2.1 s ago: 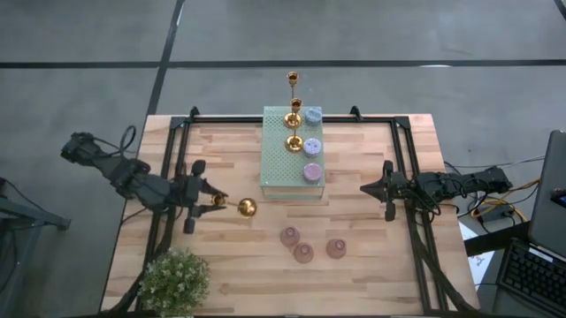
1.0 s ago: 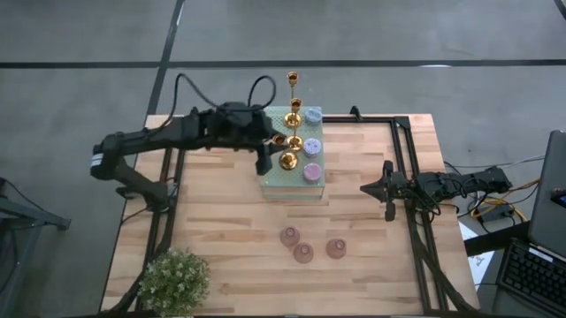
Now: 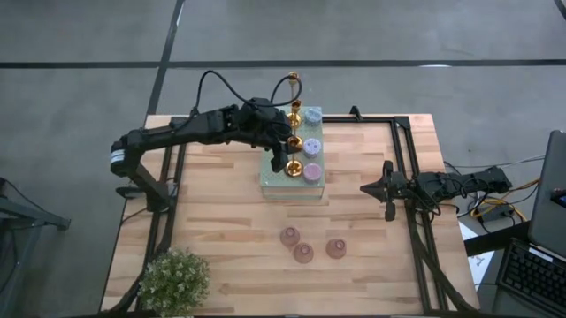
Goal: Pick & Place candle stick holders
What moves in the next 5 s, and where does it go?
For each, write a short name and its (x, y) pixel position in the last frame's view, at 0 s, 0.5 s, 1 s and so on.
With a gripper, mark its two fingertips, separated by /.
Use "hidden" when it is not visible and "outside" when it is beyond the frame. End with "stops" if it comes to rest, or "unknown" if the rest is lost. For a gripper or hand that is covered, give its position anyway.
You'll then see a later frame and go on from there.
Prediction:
pink glass candle holder: (290, 237) (290, 237) (290, 237) (290, 237) (290, 237) (290, 237) (290, 237) (290, 237) (289, 234) (285, 229) (270, 220)
robot's left gripper: (298, 140)/(300, 148) (298, 140)/(300, 149) (299, 141)/(301, 150) (299, 136)/(301, 152) (296, 129)/(298, 147) (290, 184)/(282, 203) (289, 220)/(281, 237) (294, 232)/(286, 246) (293, 226)/(288, 235) (288, 226)/(287, 229) (270, 220)/(270, 221)

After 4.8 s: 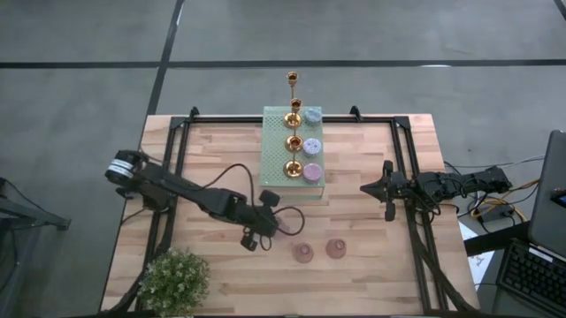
pink glass candle holder: (280, 228) (256, 209) (260, 175) (264, 141) (267, 123) (271, 117) stops
robot's left gripper: (278, 225)/(278, 226) (257, 207)/(256, 208) (250, 158)/(250, 159) (253, 122)/(253, 123) (261, 107)/(262, 109) (266, 107)/(266, 109) (268, 106)/(268, 107) stops

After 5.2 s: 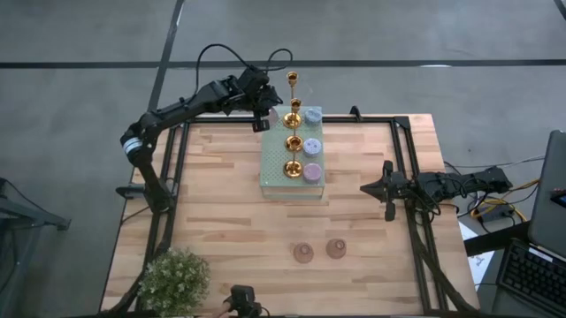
robot's left gripper: (269, 102)/(270, 107) (273, 104)/(273, 109) (276, 103)/(277, 108) (272, 98)/(273, 103) (258, 102)/(259, 107) (263, 105)/(264, 109) (269, 106)/(270, 110) (265, 110)/(265, 113) (260, 128)/(260, 128) (239, 150)/(239, 151) (232, 164)/(232, 164)

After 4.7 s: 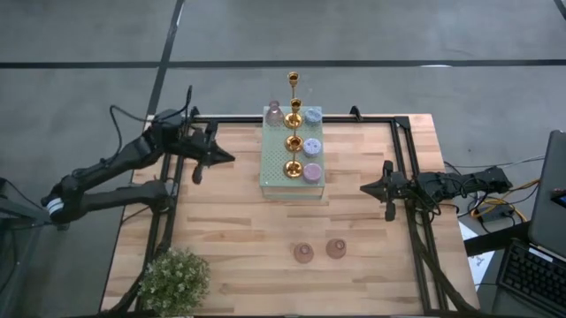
robot's left gripper: (234, 157)/(234, 157) (234, 165)/(234, 165) (241, 175)/(241, 175) (245, 177)/(245, 178) stops
robot's right gripper: (360, 189)/(360, 188) (360, 189)/(360, 188) (361, 185)/(361, 185) (362, 199)/(362, 199) (353, 202)/(353, 202) (339, 206)/(339, 206) (336, 216)/(336, 216) (349, 238)/(349, 237) (351, 253)/(352, 245) (342, 253)/(342, 242) (334, 251)/(335, 242)

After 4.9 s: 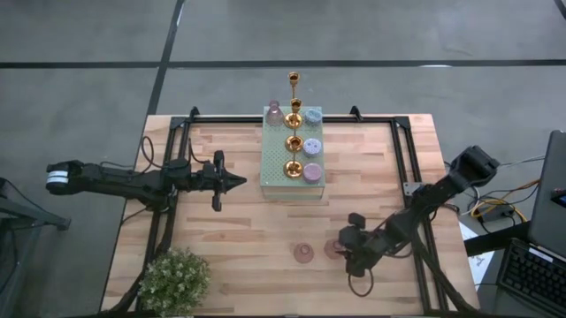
pink glass candle holder: (334, 248) (328, 241) (318, 236) (309, 236) (301, 235) (287, 228) stops
robot's left gripper: (247, 178)/(247, 179) (247, 178)/(247, 179) (247, 179)/(247, 179) (247, 179)/(247, 179) (247, 179)/(247, 180) (247, 179)/(247, 180) (249, 190)/(249, 190) (269, 210)/(268, 212) (284, 221)/(280, 227) (287, 223)/(284, 228) (287, 224)/(285, 228)
robot's right gripper: (336, 252)/(337, 242) (328, 245)/(329, 238) (323, 236)/(324, 231) (317, 235)/(318, 230) (305, 237)/(307, 229) (291, 229)/(292, 223) (299, 227)/(300, 222) (314, 228)/(314, 228) (330, 218)/(330, 218) (339, 210)/(339, 210) (339, 209)/(339, 209)

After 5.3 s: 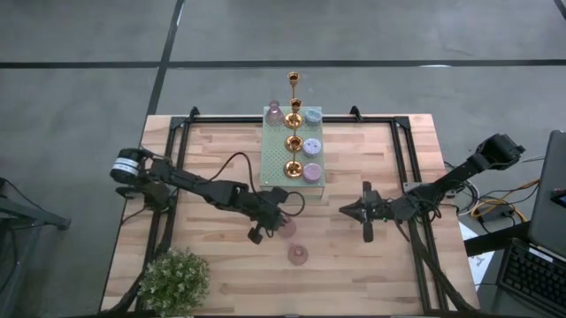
pink glass candle holder: (286, 227) (277, 224) (271, 202) (271, 158) (273, 140) stops
robot's left gripper: (287, 225)/(286, 226) (279, 216)/(278, 217) (264, 195)/(264, 196) (265, 147)/(265, 148) (271, 133)/(271, 134) (273, 131)/(273, 133) (271, 128)/(270, 130) stops

